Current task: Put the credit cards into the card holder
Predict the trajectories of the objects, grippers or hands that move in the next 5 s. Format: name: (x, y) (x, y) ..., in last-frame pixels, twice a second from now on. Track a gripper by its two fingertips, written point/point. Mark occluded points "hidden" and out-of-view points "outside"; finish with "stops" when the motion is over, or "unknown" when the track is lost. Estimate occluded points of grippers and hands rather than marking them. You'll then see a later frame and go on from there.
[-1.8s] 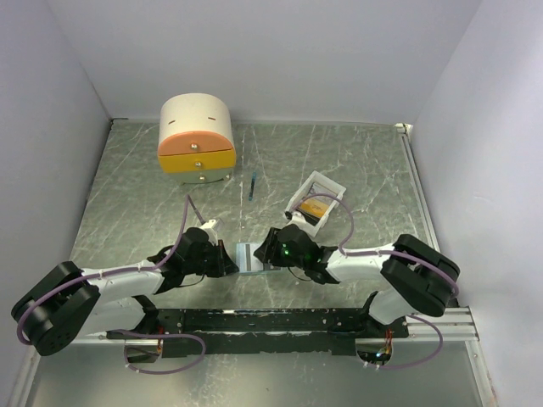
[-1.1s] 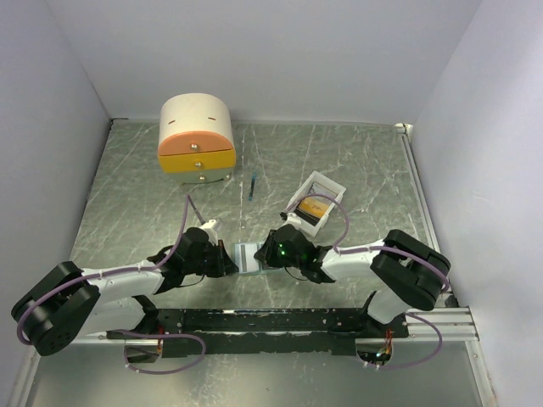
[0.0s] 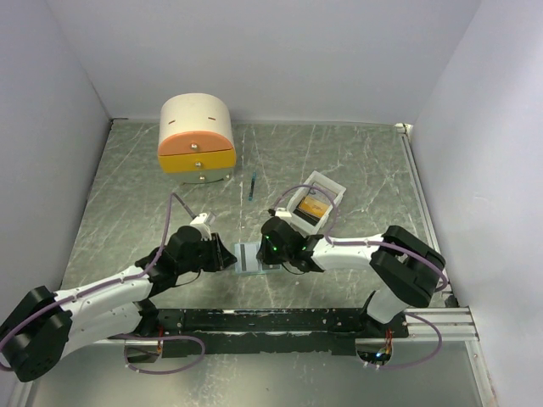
robot's left gripper: (231, 258)/(236, 258) (231, 257)/(240, 256) (234, 257)/(244, 256) (236, 256)/(245, 255) (238, 256)/(246, 255) (242, 256)/(248, 256) (245, 253)/(251, 252) (254, 252)/(260, 252) (258, 251)/(264, 252) (254, 239)/(263, 242) (228, 224)/(241, 230)
robot's right gripper: (257, 256)/(259, 256) (258, 256)/(258, 256) (257, 256)/(258, 256) (257, 256)/(258, 256) (257, 256)/(258, 256) (256, 252)/(259, 252) (269, 238)/(277, 238) (283, 226)/(293, 225) (300, 206)/(312, 205) (301, 202)/(314, 199) (306, 195)/(320, 189)

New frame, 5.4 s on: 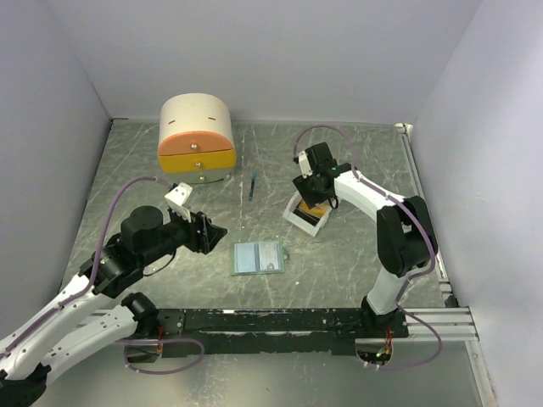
robot's right gripper: (309, 204)/(322, 196) (303, 210)/(317, 200) (306, 211)/(318, 202) (307, 208)/(316, 202) (305, 210)/(318, 201) (305, 209)/(319, 200) (304, 205)/(314, 199) stops

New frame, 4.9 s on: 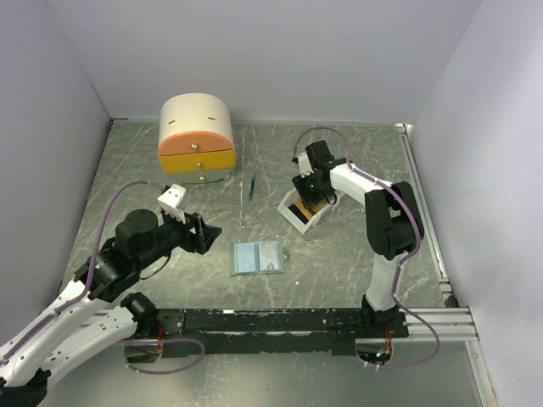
robot's left gripper: (202, 218)/(220, 227) (201, 218)/(219, 226) (200, 218)/(219, 227) (200, 218)/(219, 226) (200, 218)/(219, 226) (200, 218)/(219, 226) (201, 218)/(219, 226) (201, 218)/(219, 226) (201, 218)/(219, 226) (211, 223)/(226, 228) (227, 233)/(239, 235)
robot's right gripper: (304, 207)/(315, 201) (308, 203)/(310, 202) (314, 199)/(314, 198) (317, 196)/(318, 196) (319, 194)/(320, 193) (318, 195)/(321, 193) (320, 192)/(321, 191) (321, 191)/(322, 190) (321, 191)/(322, 190) (321, 189)/(321, 188) (321, 185)/(322, 185)

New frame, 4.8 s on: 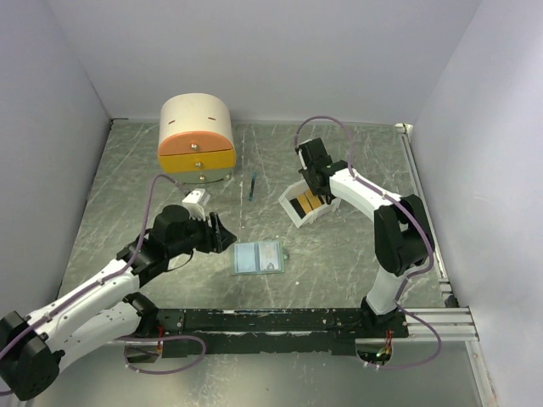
black credit card: (318, 196) (313, 193) (300, 188) (281, 200) (261, 211) (259, 217) (253, 229) (257, 241) stops
robot's left gripper: (222, 234)/(235, 236) (232, 233)/(244, 234) (238, 230)/(247, 230) (248, 222)/(254, 222) (253, 217)/(255, 218) (254, 220)/(254, 220) (248, 233)/(248, 233) (252, 245)/(252, 245) stops
robot's right gripper: (321, 188)/(322, 188) (321, 175)/(322, 174) (305, 185)/(305, 185) (282, 201)/(282, 201) (272, 208)/(272, 208) (270, 213)/(272, 212) (270, 221)/(278, 221) (257, 238)/(264, 234) (258, 237)/(260, 236) stops

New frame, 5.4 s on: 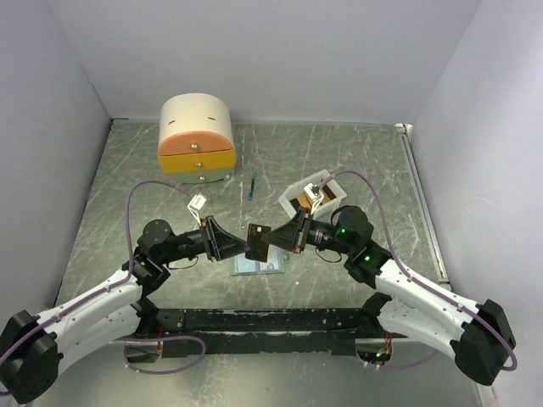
black credit card: (258, 242) (258, 242) (258, 243) (259, 244) (263, 239) (263, 241) (259, 242) (258, 236) (255, 238) (251, 238) (244, 238)
orange credit card: hidden hidden (260, 244) (260, 244) (264, 239) (264, 241) (261, 242) (260, 236) (260, 235) (265, 233) (268, 231)

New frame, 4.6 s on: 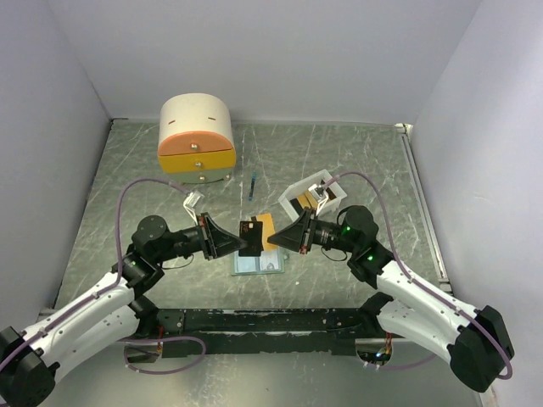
black credit card: (250, 238) (244, 238) (246, 250) (250, 254) stops
orange credit card: (266, 232) (269, 231) (274, 247) (277, 253) (279, 254) (280, 254) (280, 254) (281, 254) (281, 254) (282, 253) (286, 248)
robot's left gripper: (246, 241)/(246, 241) (240, 242)/(240, 242) (242, 255)/(242, 255) (248, 255)/(248, 255) (250, 259)/(250, 259) (251, 260)/(251, 260) (252, 261)/(252, 261) (252, 258)/(252, 258) (253, 258)/(253, 258) (253, 260)/(254, 259) (246, 256)/(253, 253)
robot's right gripper: (268, 239)/(268, 239) (273, 237)/(273, 237) (276, 253)/(277, 253) (280, 258)/(281, 258) (282, 257)/(282, 257) (282, 258)/(283, 258) (283, 258)/(283, 258) (283, 258)/(284, 258) (284, 258)/(284, 258) (284, 258)/(284, 258) (287, 252)/(288, 252)

